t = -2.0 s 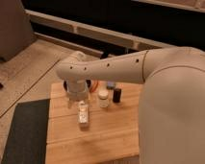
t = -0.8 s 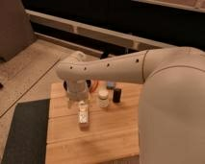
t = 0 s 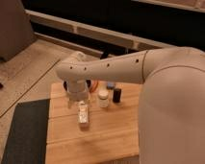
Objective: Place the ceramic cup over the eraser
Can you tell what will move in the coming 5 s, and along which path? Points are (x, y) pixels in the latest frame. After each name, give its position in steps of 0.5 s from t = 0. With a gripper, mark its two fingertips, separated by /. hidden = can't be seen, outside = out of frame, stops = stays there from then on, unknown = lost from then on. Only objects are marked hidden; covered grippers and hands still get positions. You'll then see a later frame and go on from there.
robot's right gripper: (71, 109)/(91, 107) (75, 98)/(94, 95) (79, 92)/(96, 89) (84, 89)/(101, 86) (89, 88)/(106, 86) (92, 90)/(109, 89) (95, 93)/(111, 93) (93, 93)/(110, 93) (93, 93)/(109, 93) (94, 95)/(110, 95) (96, 96)/(108, 96)

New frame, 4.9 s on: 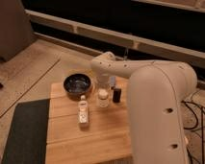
white ceramic cup: (103, 98) (99, 92) (94, 86) (98, 81) (104, 78) (111, 76) (118, 81) (122, 82) stops
robot's right gripper: (95, 96)/(109, 96) (100, 96)/(104, 96) (94, 83)/(95, 83) (91, 74)/(93, 74) (98, 69)/(99, 69) (115, 75)/(116, 75) (123, 80)/(124, 81) (125, 79)/(126, 80) (125, 79)/(126, 80) (124, 79)/(126, 79) (121, 82)/(122, 82)

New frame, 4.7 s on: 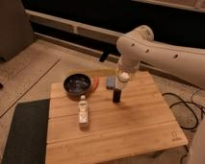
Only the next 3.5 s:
white ceramic cup: (123, 81) (122, 83) (121, 85) (120, 88) (119, 89) (119, 91) (119, 92) (119, 94)
robot's right gripper: (124, 79)/(125, 79) (121, 83)/(122, 84) (122, 84)/(124, 85) (121, 85)/(122, 85) (121, 86)/(123, 87) (121, 88)/(122, 89) (120, 90)/(122, 91) (113, 90)/(128, 94)

